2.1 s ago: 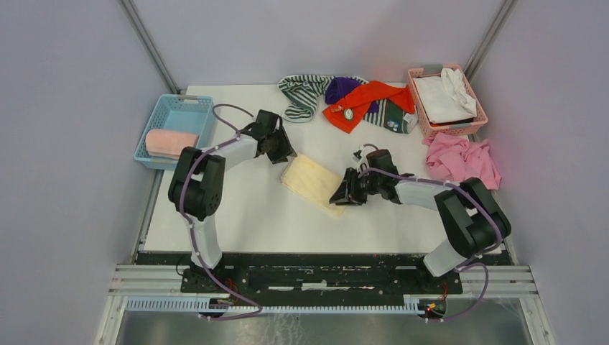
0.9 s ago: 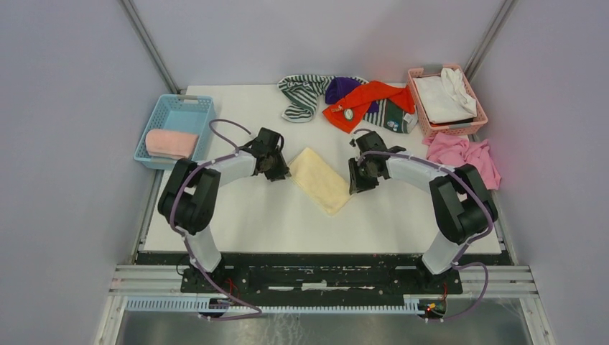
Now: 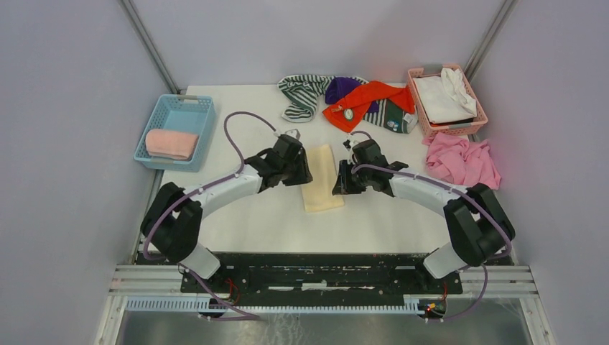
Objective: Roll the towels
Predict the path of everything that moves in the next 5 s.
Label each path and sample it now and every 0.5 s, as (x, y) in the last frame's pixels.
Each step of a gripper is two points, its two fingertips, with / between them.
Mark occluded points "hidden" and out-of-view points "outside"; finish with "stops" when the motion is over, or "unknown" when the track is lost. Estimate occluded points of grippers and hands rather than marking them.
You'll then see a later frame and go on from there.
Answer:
yellow towel: (321, 178) (313, 182) (302, 188) (306, 180) (305, 181) (306, 183) (304, 184) (302, 186) (301, 185) (303, 180) (306, 178)
robot's left gripper: (303, 179)/(311, 178) (302, 203)/(306, 202) (274, 189)/(284, 185) (253, 205)/(266, 195) (257, 209)/(270, 200) (263, 211)/(275, 199) (273, 204)/(280, 196) (270, 201)/(271, 199) (257, 204)/(270, 191) (265, 206)/(277, 194) (276, 189)/(282, 182)
robot's right gripper: (333, 192)/(336, 192) (327, 203)/(329, 203) (306, 206)/(313, 202) (297, 217)/(301, 208) (303, 215)/(304, 213) (299, 215)/(299, 215) (295, 217)/(295, 217) (293, 217)/(293, 217) (293, 207)/(293, 207) (295, 202)/(295, 202) (296, 201)/(296, 201)

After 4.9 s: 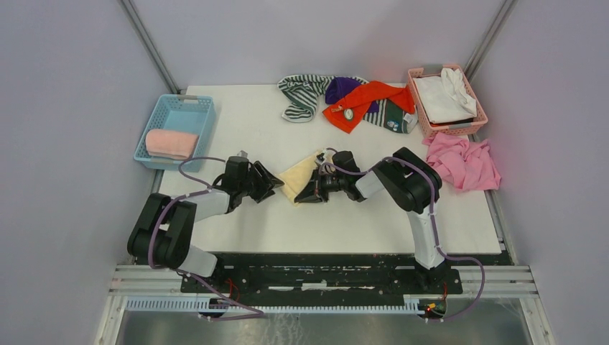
yellow towel: (305, 178) (309, 177) (313, 175) (316, 170) (318, 168) (313, 171) (301, 190) (303, 187) (306, 187) (307, 189) (306, 192)
robot's left gripper: (274, 191)/(283, 182) (281, 182)/(284, 179) (285, 179)/(288, 177) (286, 179)/(289, 177) (286, 179)/(289, 177) (283, 184)/(286, 182) (259, 202)/(271, 193) (267, 203)/(281, 193) (279, 190)/(287, 183) (282, 193)/(283, 193) (276, 198)/(278, 198)
robot's right gripper: (296, 201)/(296, 201) (298, 200)/(299, 201) (301, 196)/(305, 194) (296, 196)/(299, 193) (303, 195)/(307, 191) (302, 198)/(302, 198) (292, 211)/(292, 211) (294, 204)/(294, 204) (296, 204)/(296, 204) (299, 208)/(302, 208) (294, 220)/(300, 216)

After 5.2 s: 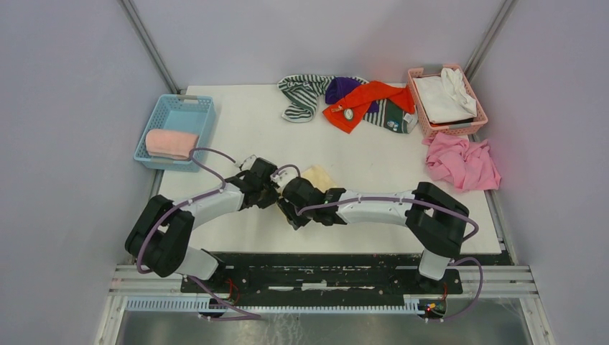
robot's left gripper: (276, 199)/(277, 199) (273, 200)/(274, 199) (271, 202)/(274, 200) (258, 205)/(271, 193) (266, 206)/(278, 193) (277, 192)/(285, 183) (285, 187)/(286, 186) (277, 197)/(277, 197) (274, 202)/(274, 202) (272, 203)/(272, 203) (266, 203)/(274, 194)
robot's right gripper: (289, 221)/(296, 214) (283, 214)/(288, 209) (286, 216)/(286, 216) (293, 208)/(293, 208) (299, 200)/(299, 200) (300, 201)/(300, 201) (304, 204)/(304, 204) (306, 217)/(313, 214) (287, 223)/(293, 212) (286, 221)/(287, 218) (289, 216)/(289, 216)

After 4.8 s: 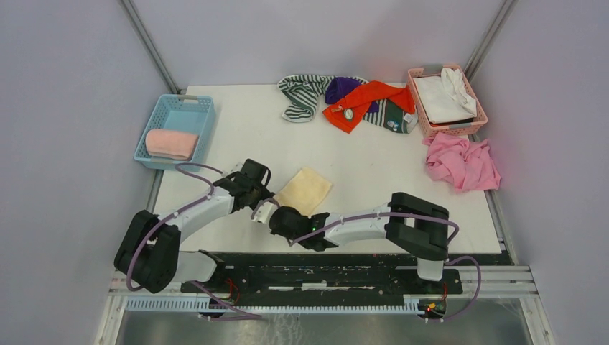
yellow towel: (301, 195) (299, 195) (301, 192) (309, 189) (312, 189) (313, 190) (309, 191) stops
robot's left gripper: (272, 202)/(273, 202) (254, 205)/(265, 191) (262, 210)/(273, 197) (277, 201)/(287, 191) (289, 192)/(293, 188) (291, 191)/(294, 188) (285, 195)/(287, 193) (280, 199)/(282, 197) (273, 205)/(277, 200) (261, 205)/(272, 192) (273, 210)/(284, 198)
robot's right gripper: (288, 221)/(288, 221) (289, 214)/(289, 214) (296, 206)/(296, 206) (301, 204)/(301, 204) (302, 204)/(302, 204) (307, 204)/(312, 204) (297, 211)/(305, 203) (293, 216)/(298, 209) (297, 213)/(297, 213) (299, 213)/(299, 213) (306, 210)/(306, 210)

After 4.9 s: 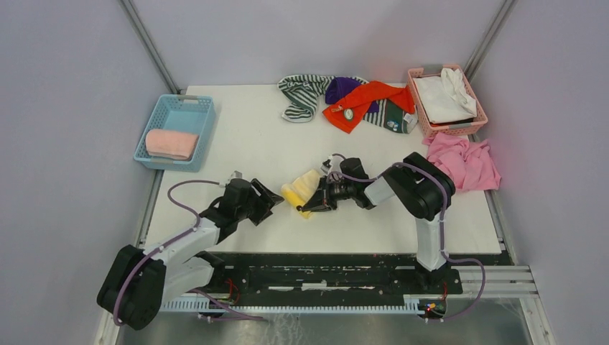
robot's left gripper: (272, 211)/(283, 199) (283, 200)/(292, 190) (294, 195)/(298, 191) (293, 195)/(297, 191) (290, 196)/(294, 192) (290, 196)/(294, 192) (289, 196)/(294, 192) (289, 196)/(294, 192) (289, 196)/(293, 192) (289, 196)/(293, 192) (278, 206)/(285, 200)
robot's right gripper: (305, 210)/(305, 210) (308, 209)/(308, 209) (312, 207)/(316, 208) (316, 208)/(326, 202) (302, 214)/(309, 204) (308, 211)/(313, 203) (303, 209)/(309, 198) (306, 212)/(312, 202) (307, 209)/(313, 198) (308, 209)/(313, 199) (303, 212)/(303, 212)

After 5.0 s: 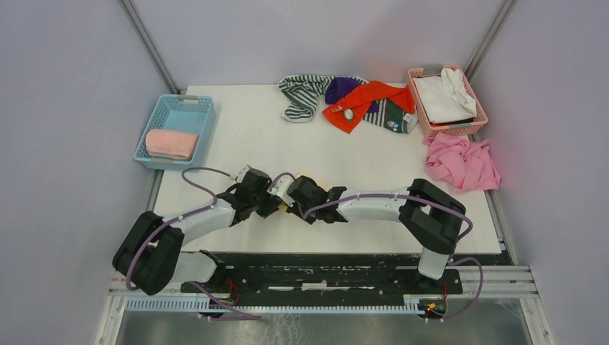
yellow towel: (304, 195) (301, 196) (303, 196) (307, 196) (309, 195) (311, 193) (313, 192) (318, 193) (322, 195) (318, 197) (306, 199)
robot's left gripper: (277, 206)/(284, 200) (263, 212)/(276, 199) (274, 210)/(285, 198) (285, 202)/(292, 194) (287, 201)/(293, 193) (287, 200)/(293, 192) (286, 200)/(293, 192) (274, 209)/(286, 197) (286, 207)/(297, 195) (305, 195)/(314, 185) (294, 195)/(297, 193)
robot's right gripper: (303, 212)/(303, 212) (301, 212)/(301, 212) (303, 211)/(303, 211) (306, 210)/(308, 211) (314, 212)/(322, 207) (300, 210)/(308, 199) (306, 209)/(307, 207) (312, 210)/(312, 210) (318, 207)/(318, 207) (323, 208)/(323, 208) (313, 205)/(314, 204)

